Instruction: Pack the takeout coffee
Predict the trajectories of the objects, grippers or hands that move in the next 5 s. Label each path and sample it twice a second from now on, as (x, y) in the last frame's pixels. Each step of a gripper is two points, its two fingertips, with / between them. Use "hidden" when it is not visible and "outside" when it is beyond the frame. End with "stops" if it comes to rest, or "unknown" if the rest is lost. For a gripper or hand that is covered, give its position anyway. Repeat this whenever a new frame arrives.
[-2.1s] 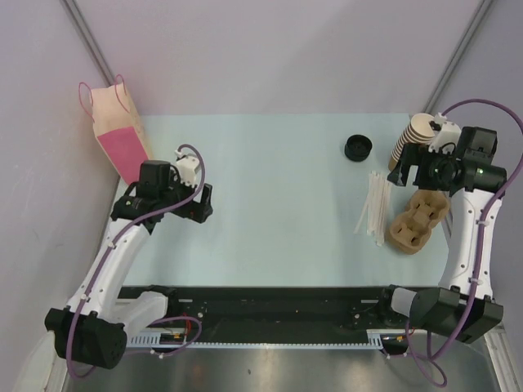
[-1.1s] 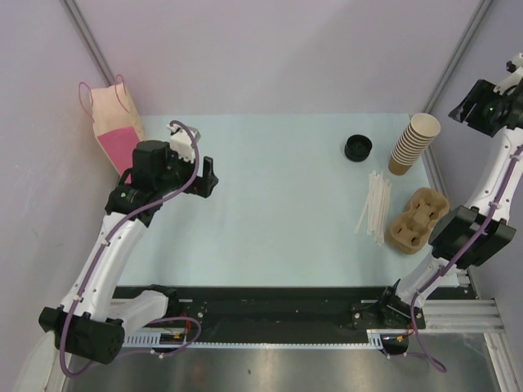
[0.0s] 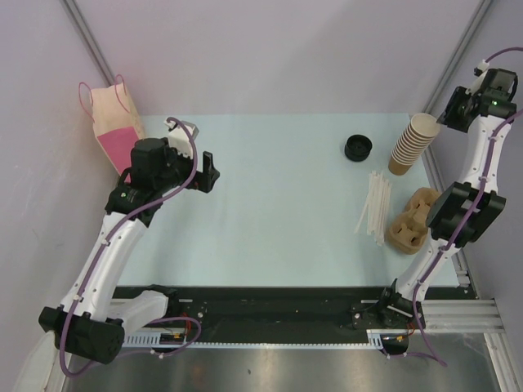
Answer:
brown paper cup: (421, 131) (421, 130) (423, 129) (426, 127) (433, 112) (388, 99) (304, 165) (280, 211) (283, 213) stops
robot's left gripper: (192, 163)/(219, 173) (192, 163)/(219, 172) (192, 162)/(219, 171) (193, 161)/(220, 171) (193, 161)/(220, 171) (196, 164)/(223, 173) (201, 170)/(226, 178) (208, 180)/(230, 187) (212, 178)/(233, 184) stops
robot's right gripper: (439, 121)/(449, 125) (438, 125)/(445, 127) (441, 126)/(441, 126) (445, 126)/(445, 126) (453, 111)/(453, 111) (447, 84)/(447, 84) (294, 165)/(294, 165) (285, 202)/(285, 202) (290, 196)/(290, 196) (289, 199)/(290, 199) (292, 194)/(306, 182)

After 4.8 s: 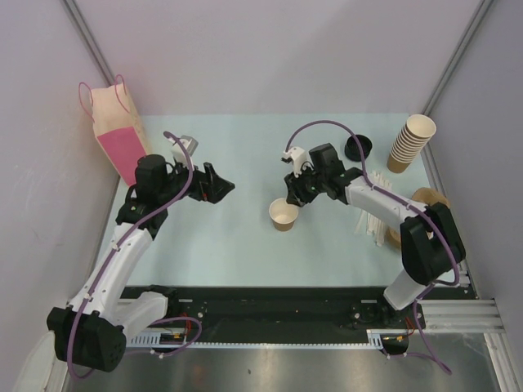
black cup lid: (358, 147) (358, 147) (358, 147) (358, 147) (358, 147) (358, 147) (358, 147) (358, 147) (361, 146) (363, 143) (357, 125)
robot's left gripper: (212, 178)/(233, 184) (213, 167)/(234, 176) (220, 164)/(238, 175) (225, 169)/(241, 181) (226, 169)/(242, 181) (226, 168)/(242, 180) (226, 169)/(242, 180) (226, 169)/(242, 180) (226, 169)/(242, 181) (227, 170)/(242, 181) (219, 169)/(237, 178)
robot's right gripper: (288, 201)/(294, 195) (327, 138)/(350, 126) (347, 161)/(362, 148) (356, 157)/(364, 147) (355, 158)/(362, 149) (356, 156)/(361, 149) (356, 155)/(360, 149) (356, 155)/(360, 150) (358, 153)/(358, 153) (358, 151)/(358, 151) (351, 132)/(351, 132)

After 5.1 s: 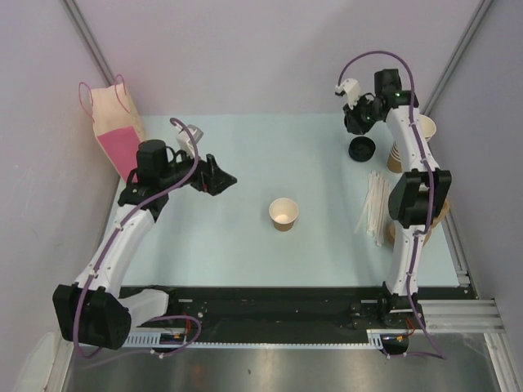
black cup lid: (356, 123) (300, 152) (282, 176) (279, 159) (271, 163) (270, 164) (270, 166) (272, 168) (279, 197) (281, 208) (282, 207)
robot's left gripper: (218, 170)/(236, 179) (213, 163)/(230, 186) (242, 170)/(252, 193) (247, 165)/(252, 169) (257, 164)/(259, 167) (259, 163)/(260, 164) (260, 165)/(260, 165) (261, 172)/(261, 172) (268, 191)/(268, 191) (271, 200)/(271, 200) (275, 198)/(275, 198)
robot's right gripper: (348, 130)/(348, 130) (300, 152)/(300, 152) (284, 176)/(284, 176) (282, 157)/(282, 157) (274, 161)/(274, 161) (271, 163)/(271, 163) (272, 161)/(272, 162) (310, 136)/(311, 140) (316, 173)/(337, 163) (318, 194)/(339, 186) (325, 187)/(346, 183)

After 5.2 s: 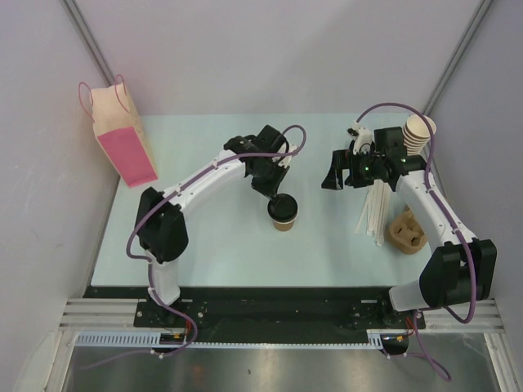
robot's left gripper: (275, 199)/(275, 199) (275, 201)/(275, 201) (274, 199)/(278, 202) (271, 185)/(286, 192) (266, 184)/(270, 185) (285, 196)/(286, 196) (286, 203)/(286, 203) (285, 207)/(285, 207) (284, 211)/(284, 211) stops
robot's right gripper: (323, 185)/(344, 182) (323, 185)/(344, 182) (323, 185)/(344, 182) (321, 185)/(341, 182) (294, 194)/(301, 192) (285, 198)/(287, 198) (286, 203)/(287, 203) (289, 205)/(289, 205) (289, 207)/(289, 207) stops

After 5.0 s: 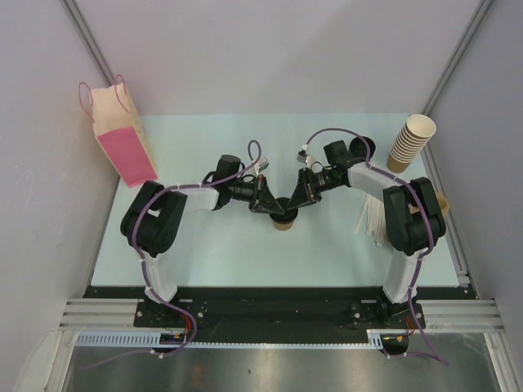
robot's left gripper: (283, 212)/(283, 212) (283, 203)/(283, 203) (285, 197)/(285, 197) (285, 201)/(285, 201) (284, 199)/(287, 197) (266, 166)/(280, 169) (273, 185)/(291, 202) (273, 192)/(290, 210) (278, 197)/(292, 214) stops
robot's right gripper: (287, 208)/(288, 208) (285, 206)/(286, 206) (282, 211)/(283, 211) (282, 214)/(283, 214) (282, 211)/(284, 211) (297, 180)/(306, 176) (325, 165)/(342, 165) stops

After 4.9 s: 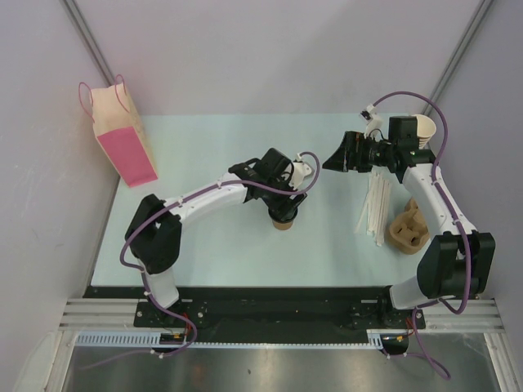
brown paper cup: (283, 214) (283, 214) (282, 216) (264, 189) (217, 168) (210, 167) stops
black cup lid: (283, 210) (283, 210) (280, 207) (262, 180) (217, 162) (210, 162) (206, 162) (205, 161) (205, 161) hidden hidden
robot's left gripper: (278, 200)/(291, 216) (278, 201)/(291, 216) (273, 194)/(285, 204) (257, 176)/(271, 185) (209, 154)/(226, 163) (202, 155)/(219, 163) (196, 155)/(217, 163) (189, 137)/(212, 146) (200, 147)/(223, 164) (232, 165)/(252, 184) (233, 165)/(254, 184)
robot's right gripper: (324, 166)/(340, 166) (324, 166)/(340, 166) (324, 166)/(340, 166) (324, 165)/(340, 166) (324, 165)/(340, 166) (324, 166)/(340, 166) (324, 166)/(340, 166) (325, 166)/(341, 166) (370, 173)/(394, 170) (437, 207)/(454, 211) (427, 224)/(434, 228)

